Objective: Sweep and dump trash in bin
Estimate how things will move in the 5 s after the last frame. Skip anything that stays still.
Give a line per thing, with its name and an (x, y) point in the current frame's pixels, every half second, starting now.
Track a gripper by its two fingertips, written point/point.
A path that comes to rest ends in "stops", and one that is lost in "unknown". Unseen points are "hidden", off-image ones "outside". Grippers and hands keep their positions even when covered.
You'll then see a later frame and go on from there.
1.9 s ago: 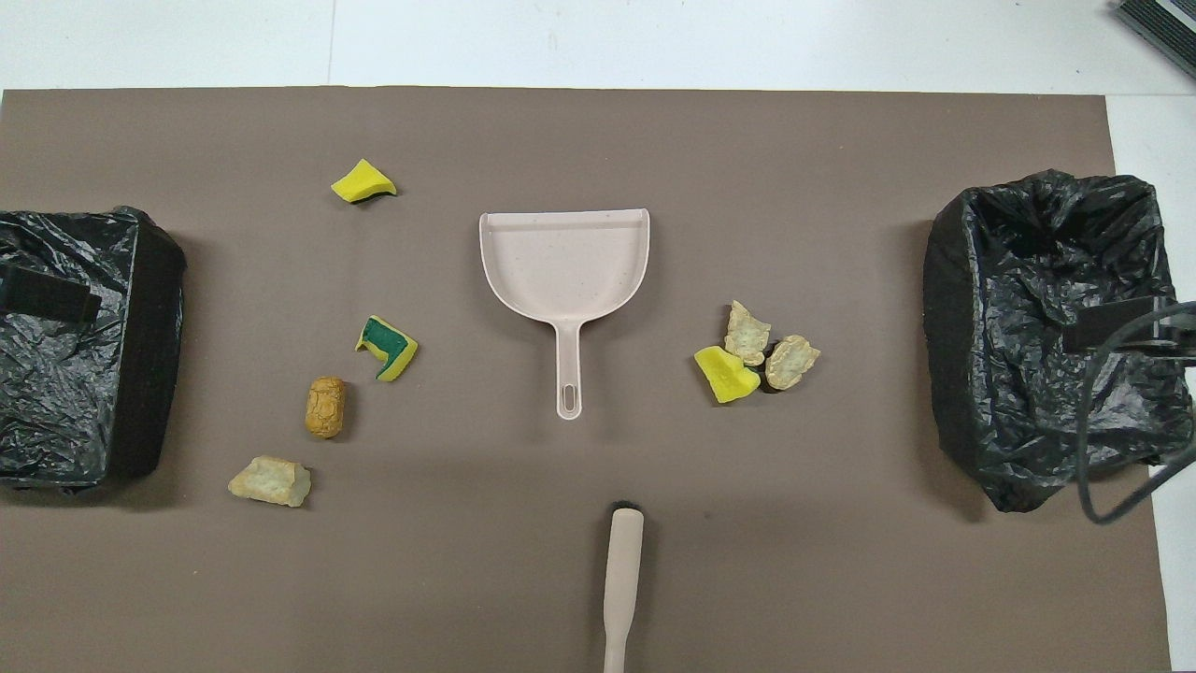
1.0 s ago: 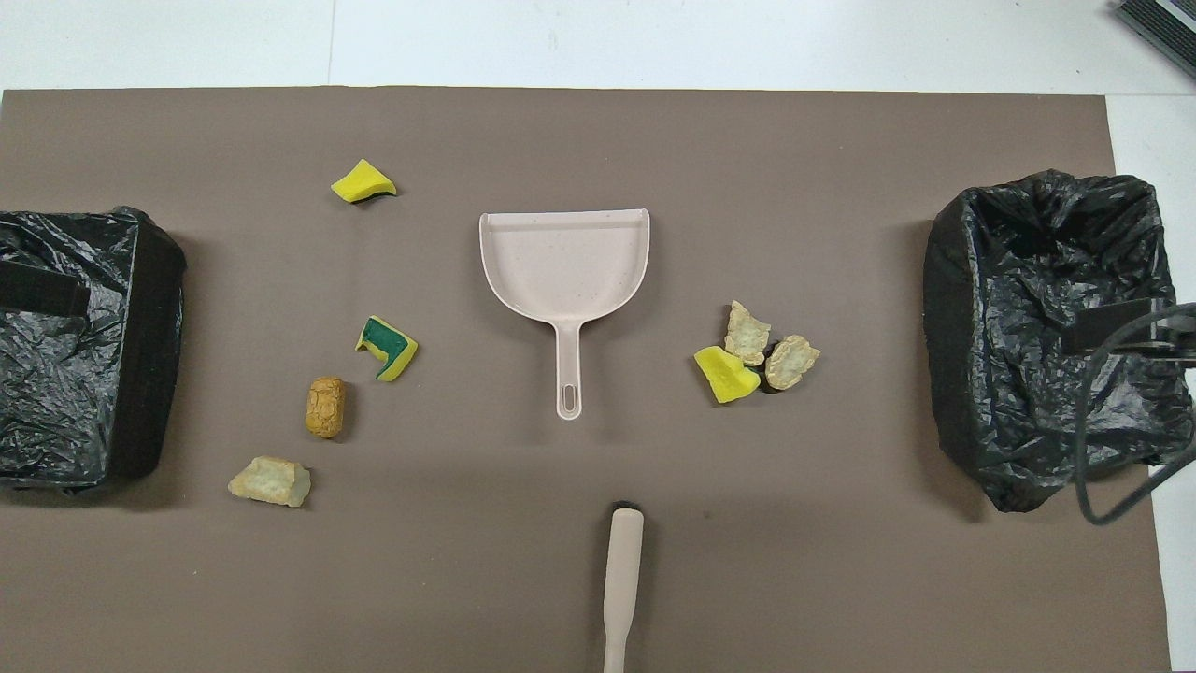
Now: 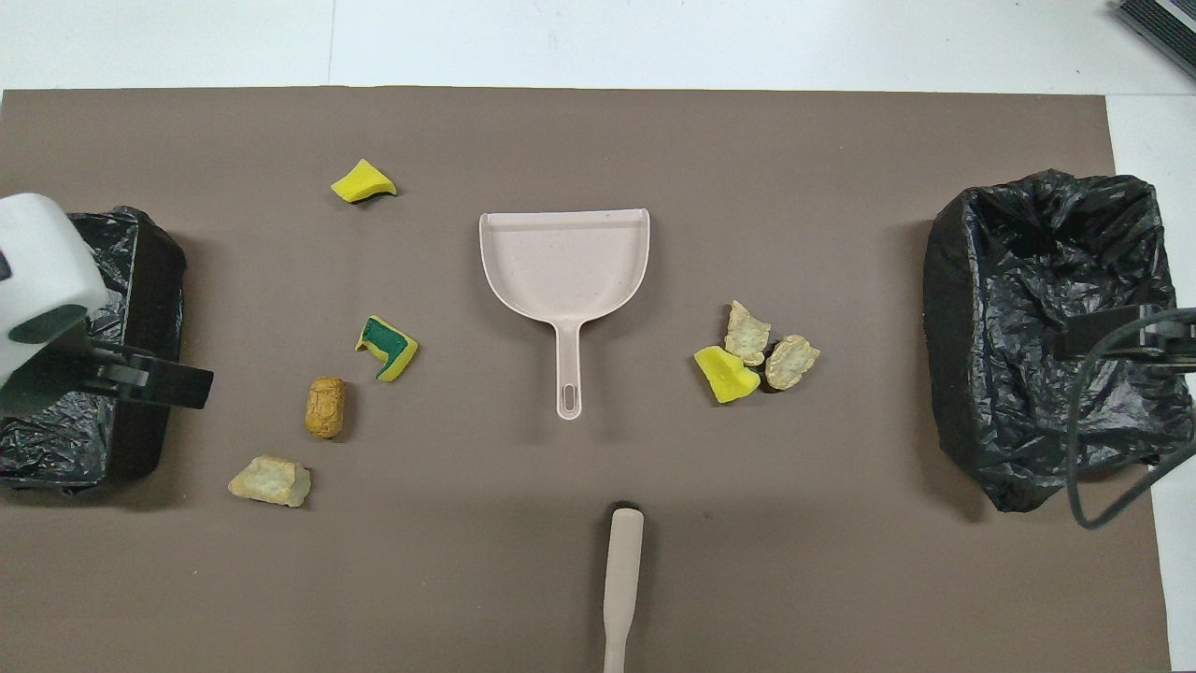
beige hand brush: (620, 606) (620, 606) (620, 606) (620, 606) (620, 606) (620, 606) (616, 604) (578, 591) (435, 546) (291, 490) (243, 505)
robot's left gripper: (198, 385)/(87, 363) (254, 402)/(149, 376) (373, 446)/(277, 422) (556, 567)/(471, 544) (636, 666)/(562, 641) outside outside outside (442, 644)/(416, 645) (321, 558)/(295, 567) (271, 567)/(247, 579)
robot's right gripper: (1173, 358)/(1063, 347) (1175, 359)/(1064, 348) (1170, 363)/(1060, 352) (1168, 365)/(1058, 355) (1166, 377)/(1057, 366) (1165, 379)/(1057, 368) (1165, 379)/(1057, 369) (1162, 380)/(1054, 369) (1027, 348)/(926, 339) (796, 333)/(709, 325) (667, 349)/(592, 342)

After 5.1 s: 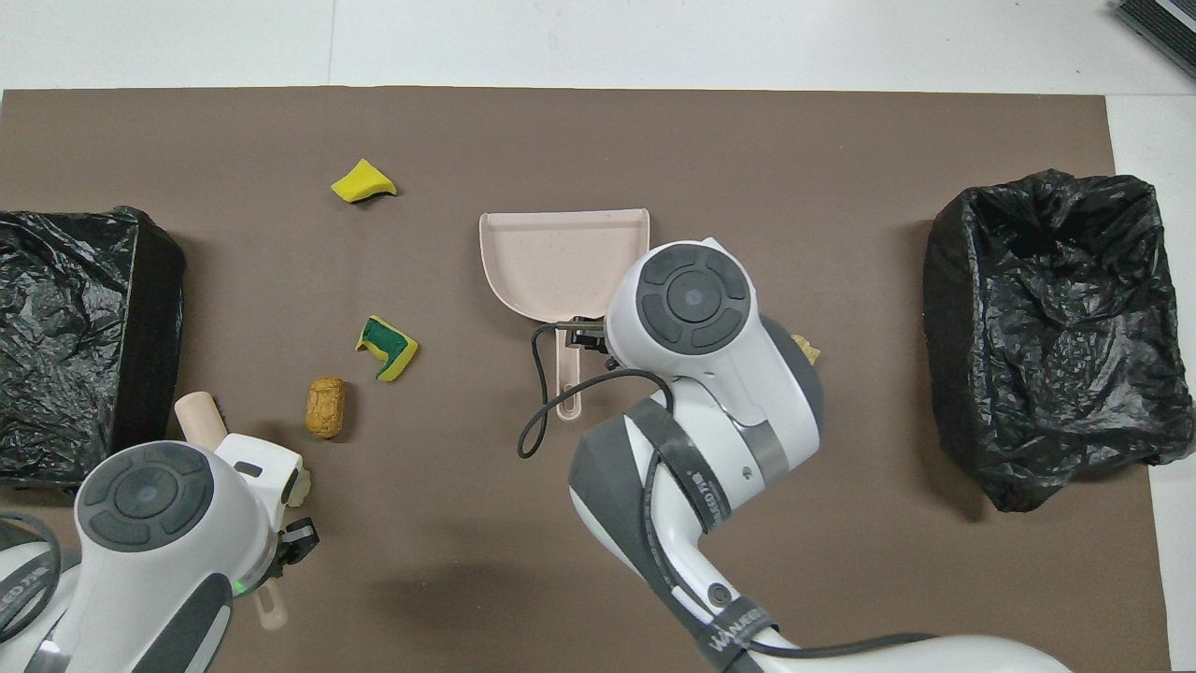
pale pink dustpan: (566, 284) (566, 284) (584, 288) (598, 292) (641, 311) (592, 364) (554, 374) (534, 380) stops
beige hand brush: (234, 509) (237, 543) (260, 513) (287, 485) (332, 445) (330, 432) (327, 415) (374, 413) (428, 412) (421, 375) (388, 316)
green and yellow sponge piece: (387, 348) (387, 348) (387, 348) (388, 347) (397, 341) (415, 335) (415, 335) (463, 335) (522, 338) (531, 341) (539, 343)
brown nugget: (325, 408) (325, 408) (325, 408) (332, 401) (368, 368) (389, 365) (389, 365) (431, 370) (488, 376) (513, 378) (532, 378)
beige bread chunk: (271, 482) (273, 481) (285, 479) (319, 461) (372, 422) (387, 419) (387, 417) (387, 417) hidden hidden (485, 405)
robot's left gripper: (272, 578)/(248, 590) (263, 604)/(239, 616) (295, 567)/(273, 578) (343, 512)/(321, 520) (354, 504)/(332, 507) (336, 491)/(314, 494) (333, 468)/(311, 471) (381, 472)/(361, 471) (470, 493)/(450, 488) (451, 449)/(429, 446) (355, 347)/(333, 342)
robot's right gripper: (645, 352)/(573, 345) (615, 366)/(546, 360) (595, 367)/(565, 365) (662, 348)/(637, 355) (698, 373)/(679, 392) (672, 389)/(663, 413) (629, 393)/(624, 417) stops

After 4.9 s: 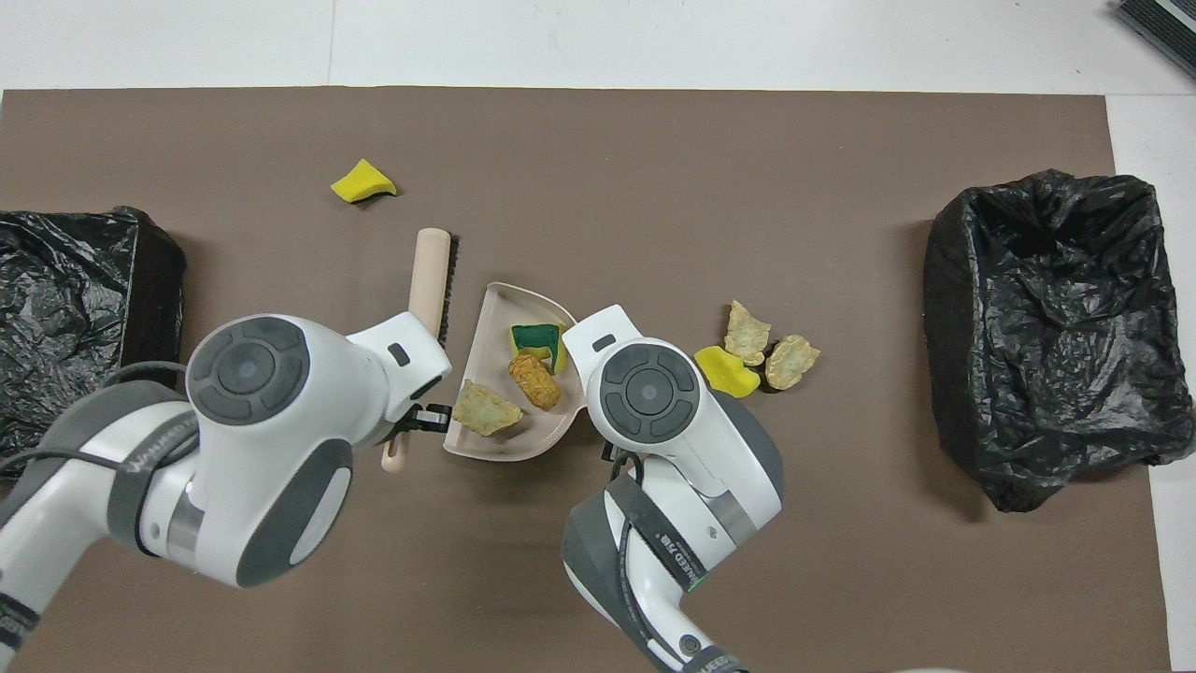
pale pink dustpan: (533, 378) (529, 372) (529, 372) (529, 372) (529, 372) (529, 372) (529, 372) (530, 372) (540, 365) (572, 352) (590, 376)
beige hand brush: (415, 346) (296, 211) (265, 190) (271, 202) (278, 215) (361, 312) (421, 366) (408, 366) (397, 364) (407, 357) (412, 360)
yellow sponge piece: (364, 181) (364, 181) (364, 181) (364, 186) (364, 191) (442, 288) (499, 337) (509, 325) (495, 294) (506, 296) (515, 299)
green and yellow sponge piece: (538, 344) (540, 340) (540, 340) (540, 340) (540, 340) (540, 340) (546, 348) (549, 350) (561, 343) (597, 330) (617, 352)
brown nugget: (533, 380) (531, 374) (531, 374) (531, 374) (531, 374) (531, 374) (537, 380) (540, 381) (551, 376) (583, 362) (605, 385)
beige bread chunk: (486, 408) (481, 397) (480, 396) (480, 396) (480, 396) (480, 396) (489, 402) (491, 404) (501, 397) (531, 386) (554, 411)
robot's left gripper: (380, 374)/(357, 369) (273, 279)/(252, 270) (220, 246)/(202, 232) (228, 256)/(212, 241) (254, 312)/(239, 297) (338, 405)/(325, 390) (387, 447)/(371, 433) (369, 435)/(350, 422) (377, 434)/(356, 426) (410, 426)/(388, 423) (397, 424)/(378, 417)
robot's right gripper: (627, 391)/(620, 414) (622, 396)/(613, 419) (622, 396)/(613, 419) (622, 396)/(613, 419) (622, 396)/(613, 419) (622, 396)/(613, 419) (622, 396)/(613, 419) (622, 397)/(613, 420) (643, 390)/(633, 413) (678, 377)/(668, 401) (697, 394)/(690, 419)

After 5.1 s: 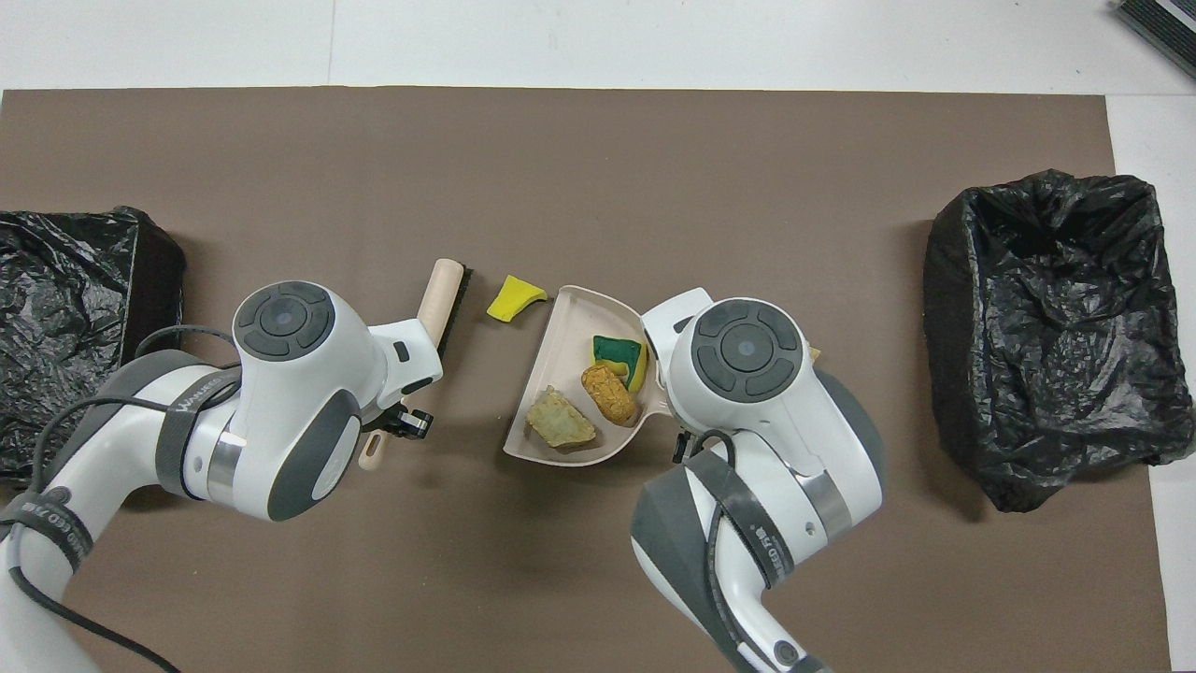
pale pink dustpan: (592, 383) (585, 394) (585, 394) (585, 394) (585, 393) (585, 393) (585, 391) (586, 388) (605, 378) (818, 307) (1053, 308)
beige hand brush: (413, 361) (436, 382) (464, 410) (468, 418) (442, 381) (434, 368) (465, 386) (466, 385) (435, 394) (473, 508) (539, 599)
yellow sponge piece: (516, 299) (527, 301) (526, 314) (529, 320) (529, 320) (529, 321) (560, 338) (576, 347) (591, 335) (787, 261) (1016, 265)
green and yellow sponge piece: (620, 359) (610, 372) (609, 372) (609, 372) (609, 371) (609, 369) (613, 372) (610, 368) (630, 355) (837, 285) (1076, 284)
brown nugget: (609, 393) (598, 405) (598, 406) (598, 405) (597, 403) (596, 402) (596, 402) (595, 400) (619, 389) (822, 324) (1062, 325)
beige bread chunk: (559, 419) (550, 430) (549, 430) (549, 430) (548, 427) (548, 426) (548, 425) (548, 422) (568, 411) (761, 346) (1001, 354)
robot's left gripper: (398, 425)/(379, 418) (413, 444)/(396, 434) (431, 488)/(414, 476) (440, 484)/(423, 472) (400, 430)/(383, 420) (441, 459)/(425, 446) (438, 454)/(422, 441) (427, 457)/(409, 445) (419, 483)/(395, 480) (480, 590)/(457, 590) outside
robot's right gripper: (699, 399)/(692, 423) (685, 413)/(677, 437) (685, 414)/(677, 437) (684, 414)/(676, 438) (684, 414)/(675, 437) (684, 414)/(675, 437) (684, 414)/(675, 437) (687, 405)/(679, 429) (760, 387)/(752, 412) (956, 340)/(944, 368) outside

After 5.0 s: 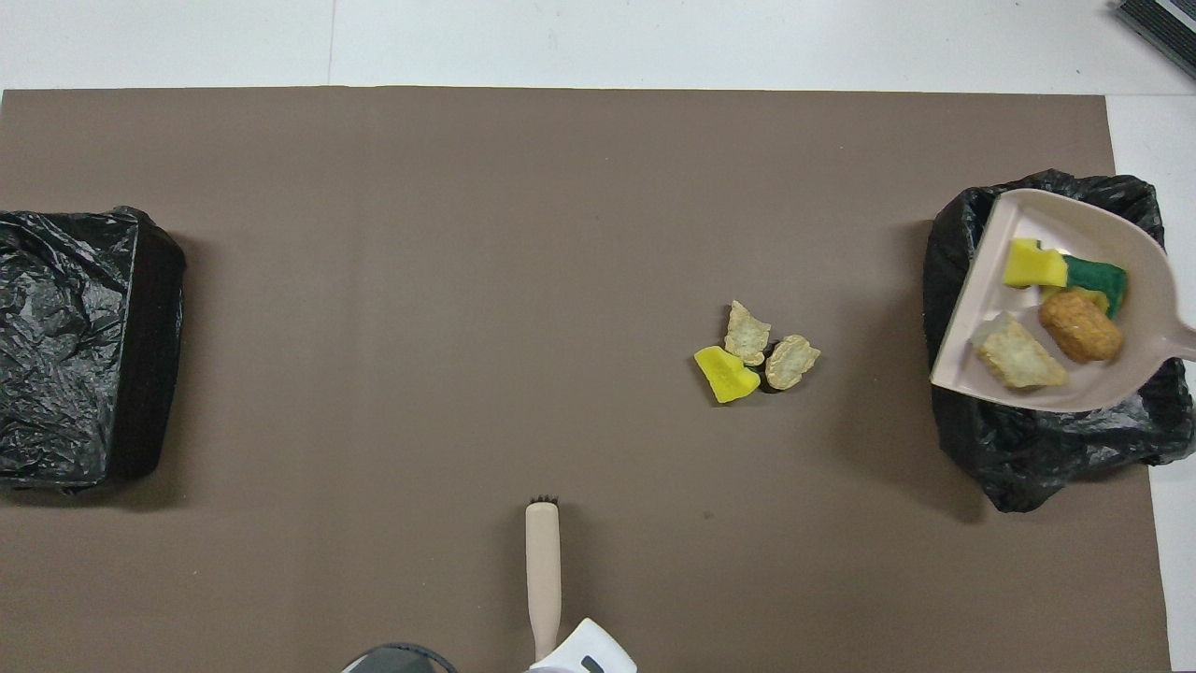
pale pink dustpan: (1071, 308) (1180, 335) (1181, 350) (1185, 347) (1182, 338) (1140, 340) (904, 293) (801, 283) (624, 264) (544, 272) (533, 275)
yellow sponge piece: (1033, 265) (1113, 303) (1082, 338) (1077, 352) (1073, 353) (1073, 353) hidden hidden (1073, 353) stops
green and yellow sponge piece: (1093, 284) (1167, 301) (1137, 322) (1118, 327) (1088, 336) hidden hidden hidden (1088, 336) stops
brown nugget: (1080, 325) (1151, 349) (1083, 381) (1080, 402) (1071, 406) (1071, 406) hidden hidden (1071, 406) stops
beige bread chunk: (1019, 355) (1094, 385) (1027, 397) (1022, 398) (1022, 398) (1022, 398) hidden hidden (1022, 398) stops
robot's left gripper: outside outside outside outside (531, 557)/(447, 550) (432, 479)/(345, 460) (292, 393)/(192, 366) (191, 348)/(76, 321) (145, 304)/(27, 276) (117, 302)/outside (123, 302)/(2, 279)
robot's right gripper: outside outside outside outside outside (1186, 330)/(1173, 365) (864, 371)/(840, 389) (652, 349)/(625, 352) (560, 342)/(536, 341) (550, 352)/(513, 350) (616, 380)/(538, 379)

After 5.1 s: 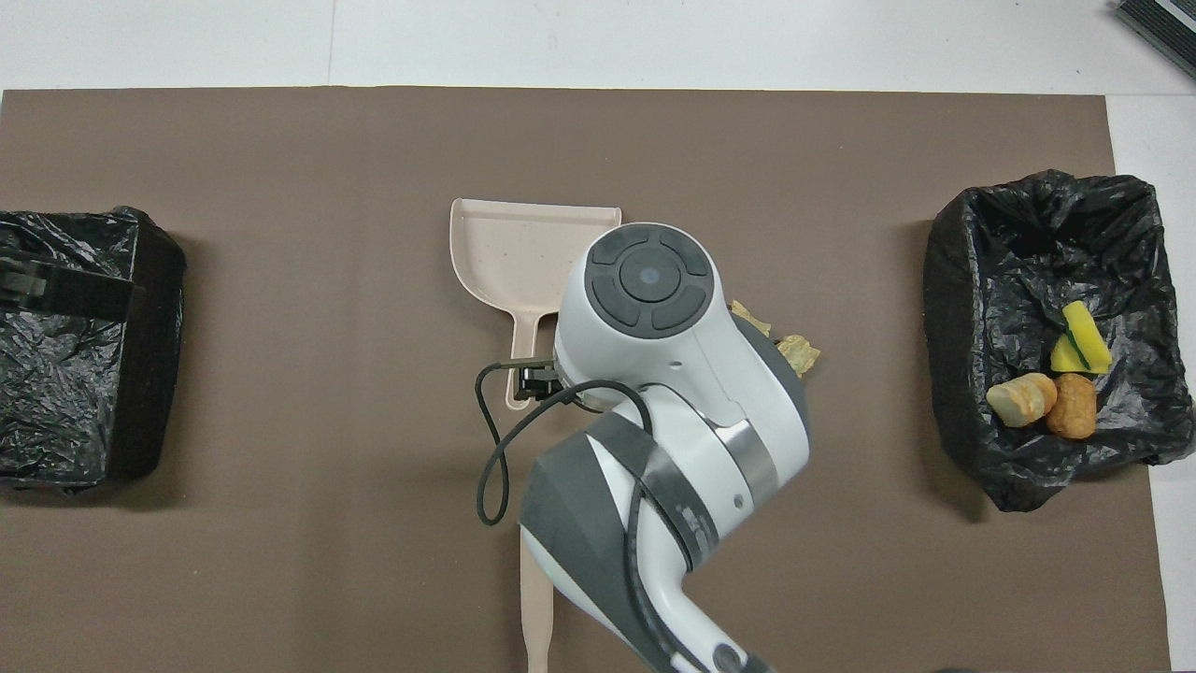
pale pink dustpan: (533, 275) (533, 275) (533, 275) (533, 275) (533, 275) (533, 275) (537, 271) (540, 266) (544, 283) (559, 321) (574, 350)
beige hand brush: (536, 617) (536, 617) (536, 617) (536, 617) (536, 617) (536, 617) (541, 623) (569, 619) (660, 575) (798, 496) (873, 404)
robot's left gripper: (128, 299)/(7, 275) (236, 260)/(129, 230) (429, 295)/(347, 265) (528, 333)/(456, 315) (539, 342)/(472, 328) (545, 355)/(486, 342) (528, 351)/(505, 346) (522, 335)/(500, 326) (474, 342)/(458, 324) (477, 362)/(468, 340) (490, 388)/(483, 365)
robot's right gripper: (630, 395)/(548, 397) (615, 573)/(528, 581) outside outside outside outside outside outside (651, 664)/(630, 664) (820, 557)/(798, 557) (899, 452)/(878, 455)

